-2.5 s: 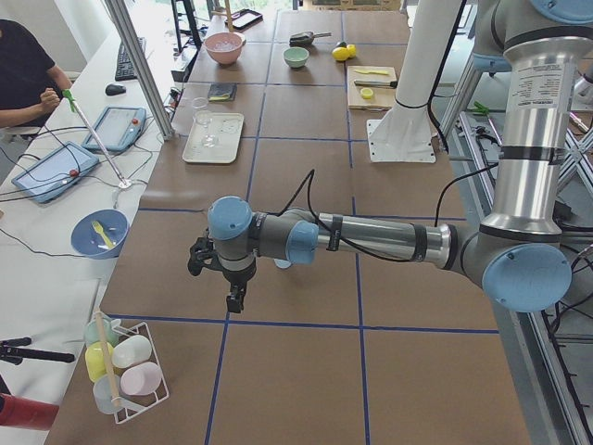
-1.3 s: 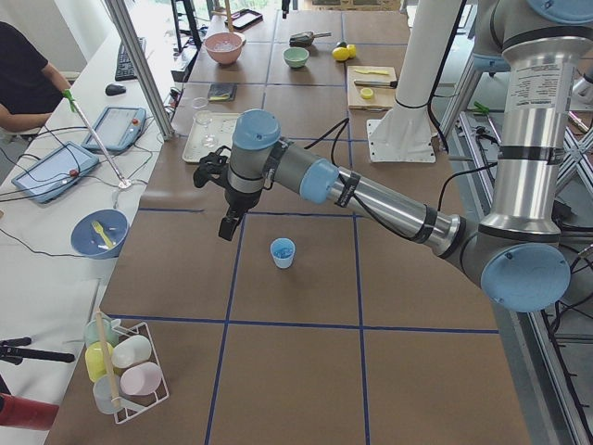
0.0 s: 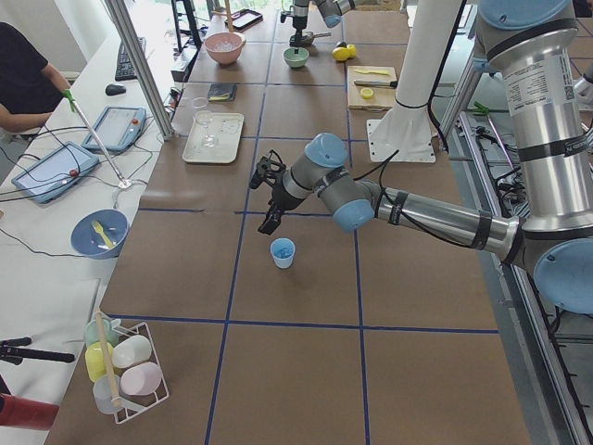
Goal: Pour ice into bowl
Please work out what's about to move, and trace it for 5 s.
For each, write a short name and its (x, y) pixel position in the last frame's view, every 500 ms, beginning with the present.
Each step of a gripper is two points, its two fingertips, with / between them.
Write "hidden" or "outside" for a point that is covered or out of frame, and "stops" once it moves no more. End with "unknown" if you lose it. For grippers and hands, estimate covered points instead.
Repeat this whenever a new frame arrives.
light blue cup: (283, 253) (283, 253) (283, 253) (283, 253) (283, 253) (283, 253) (282, 252) (280, 251) (276, 243) (272, 235) (268, 224)
green bowl: (296, 57) (296, 57) (293, 57) (290, 65) (286, 84) (285, 104) (288, 122) (288, 136) (290, 139) (291, 143) (291, 147)
robot's left gripper: (262, 231)/(271, 207) (263, 231)/(272, 207) (266, 231)/(275, 208) (290, 237)/(295, 213) (303, 254)/(305, 229) (300, 265)/(301, 241) (287, 267)/(288, 244) (282, 264)/(283, 242) (277, 265)/(278, 244) (271, 260)/(272, 243) (259, 229)/(262, 213)
robot's right gripper: (299, 56)/(300, 50) (299, 58)/(299, 56) (298, 56)/(298, 56) (289, 58)/(289, 58) (284, 81)/(285, 81) (292, 102)/(293, 101) (296, 124)/(296, 123) (295, 131)/(296, 131) (295, 134)/(296, 133) (297, 136)/(298, 136) (297, 145)/(297, 144)

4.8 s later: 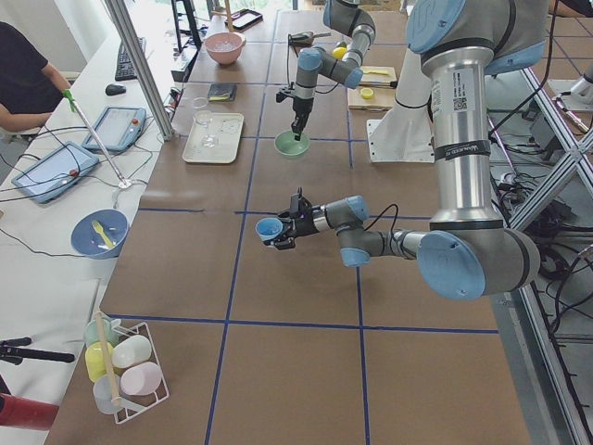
light blue cup: (270, 231) (267, 214) (264, 198) (267, 183) (276, 171) (279, 164) (281, 156) (282, 153) (283, 151) (284, 149) (284, 146)
green bowl: (292, 145) (291, 150) (290, 156) stops
robot's left gripper: (265, 243)/(267, 227) (256, 216)/(260, 201) (255, 203)/(261, 190) (256, 189)/(261, 179) (270, 176)/(274, 170) (276, 163)/(281, 166) (275, 150)/(279, 160) (276, 148)/(279, 161) (277, 141)/(279, 158) stops
robot's right gripper: (298, 139)/(298, 139) (295, 149)/(296, 148) (289, 143)/(295, 136) (291, 109)/(299, 104) (295, 95)/(301, 89) stops

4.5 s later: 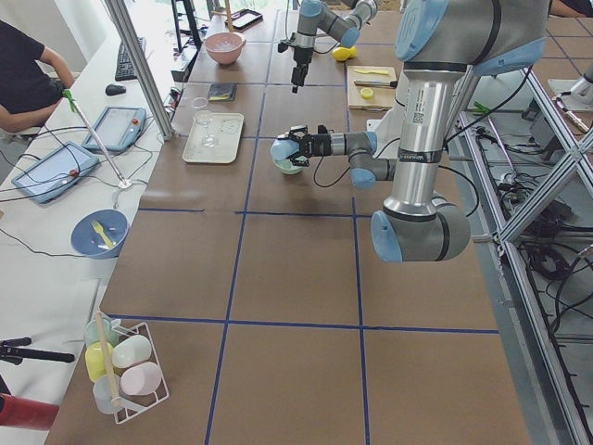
light blue cup: (284, 149) (284, 146) (284, 142) (286, 146) (288, 159) (289, 177) (288, 196) (288, 215) (286, 229) (282, 237) (279, 244)
robot's left gripper: (277, 140)/(279, 157) (278, 138)/(279, 155) (278, 132)/(279, 148) (279, 137)/(282, 152) (280, 147)/(285, 162) (279, 172)/(288, 182) (279, 200)/(288, 200) (279, 229)/(286, 221) (280, 241)/(284, 227) (277, 250)/(279, 235) (273, 255)/(274, 240)
robot's right gripper: (296, 93)/(302, 87) (296, 93)/(302, 87) (296, 93)/(302, 87) (296, 93)/(302, 87) (296, 93)/(302, 87) (297, 94)/(303, 88) (298, 95)/(305, 89) (300, 97)/(306, 91) (300, 99)/(306, 93) (298, 106)/(304, 100) (295, 114)/(302, 107)

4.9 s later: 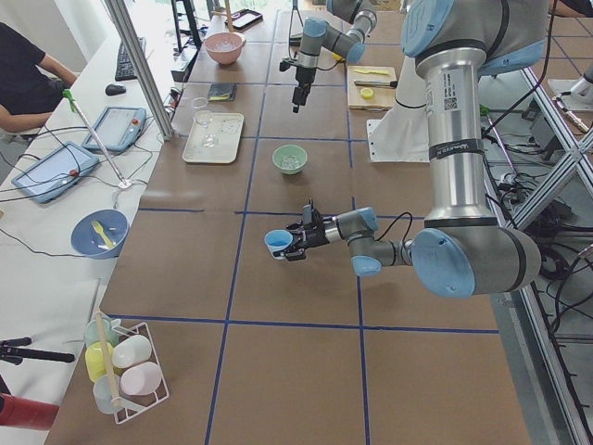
green bowl: (289, 159) (289, 159) (289, 159) (289, 159) (289, 159) (289, 159) (289, 158) (288, 139) (287, 120) (286, 101) (290, 76)
robot's left gripper: (273, 254)/(274, 239) (273, 258)/(274, 242) (275, 259)/(276, 238) (276, 252)/(277, 231) (269, 247)/(271, 226) (255, 233)/(260, 214) (246, 235)/(254, 217) (237, 247)/(249, 233) (231, 261)/(248, 249) (236, 274)/(256, 258) (224, 282)/(245, 260)
robot's right gripper: (296, 113)/(303, 106) (294, 117)/(301, 110) (294, 118)/(301, 111) (294, 121)/(301, 113) (289, 134)/(296, 126) (289, 146)/(296, 137) (292, 153)/(298, 145) (296, 150)/(296, 150) (292, 132)/(292, 132) (291, 97)/(291, 97) (293, 70)/(293, 69)

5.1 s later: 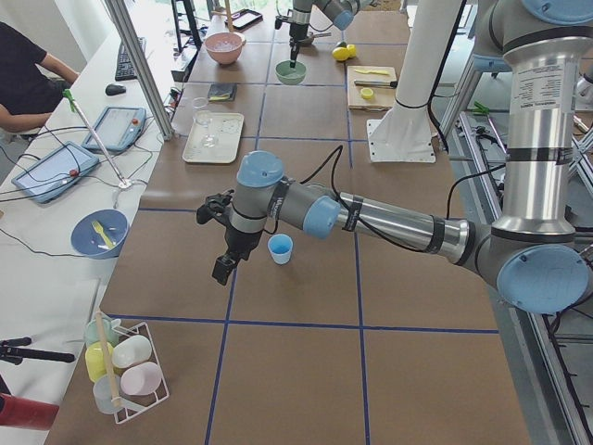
green bowl: (291, 72) (295, 68) (298, 63) (302, 59) stops
robot's left gripper: (222, 282)/(243, 260) (222, 285)/(243, 261) (223, 288)/(243, 264) (222, 290)/(242, 266) (221, 290)/(241, 265) (224, 294)/(244, 269) (236, 310)/(252, 281) (252, 313)/(260, 281) stops
robot's right gripper: (294, 68)/(294, 67) (299, 57)/(300, 56) (303, 53)/(303, 52) (303, 50)/(303, 46) (303, 33)/(301, 24) (304, 9)/(301, 1) (307, 3)/outside stops

